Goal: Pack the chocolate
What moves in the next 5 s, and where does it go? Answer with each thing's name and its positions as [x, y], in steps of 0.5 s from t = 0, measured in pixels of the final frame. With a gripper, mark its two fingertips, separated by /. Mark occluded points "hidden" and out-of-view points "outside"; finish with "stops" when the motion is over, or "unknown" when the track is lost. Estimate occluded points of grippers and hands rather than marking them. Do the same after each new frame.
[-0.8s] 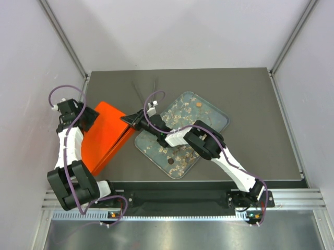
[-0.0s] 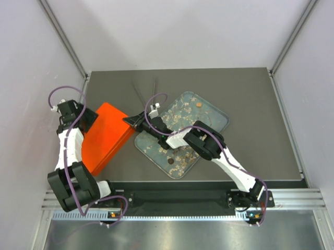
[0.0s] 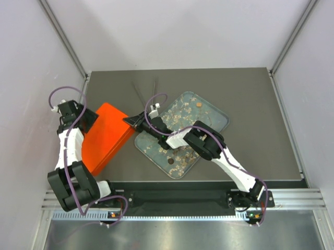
robot's left gripper: [92, 124]/[98, 116] [95, 127]/[100, 120] [97, 128]/[101, 120] [94, 123]/[99, 116] [90, 116]/[95, 108] [93, 127]/[98, 119] [93, 130]/[98, 123] [92, 129]/[97, 122] [94, 128]/[99, 121] stops
robot's right gripper: [123, 119]/[124, 120] [124, 120]/[125, 121] [128, 116]/[129, 118] [127, 115]/[127, 116] [122, 112]/[122, 113] [122, 119]/[122, 119] [123, 119]/[123, 120] [123, 119]/[124, 120] [125, 118]/[126, 120] [133, 115]/[135, 117] [134, 107]/[136, 108]

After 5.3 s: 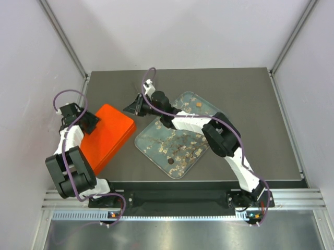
robot's left gripper: [96, 127]/[101, 120] [96, 127]/[101, 120] [94, 119]/[99, 114] [104, 118]/[104, 118] [95, 118]/[95, 118] [80, 137]/[80, 137] [76, 159]/[76, 159] [87, 127]/[87, 127] [107, 124]/[108, 123] [110, 112]/[124, 103] [150, 105]/[162, 106]
robot's right gripper: [123, 111]/[124, 111] [128, 125]/[128, 125] [128, 125]/[128, 126] [127, 126]/[128, 126] [127, 127]/[128, 127] [129, 132]/[129, 132] [130, 133]/[131, 133] [135, 124]/[139, 123] [162, 128]/[173, 125] [175, 129]/[190, 123] [213, 107]/[233, 107]

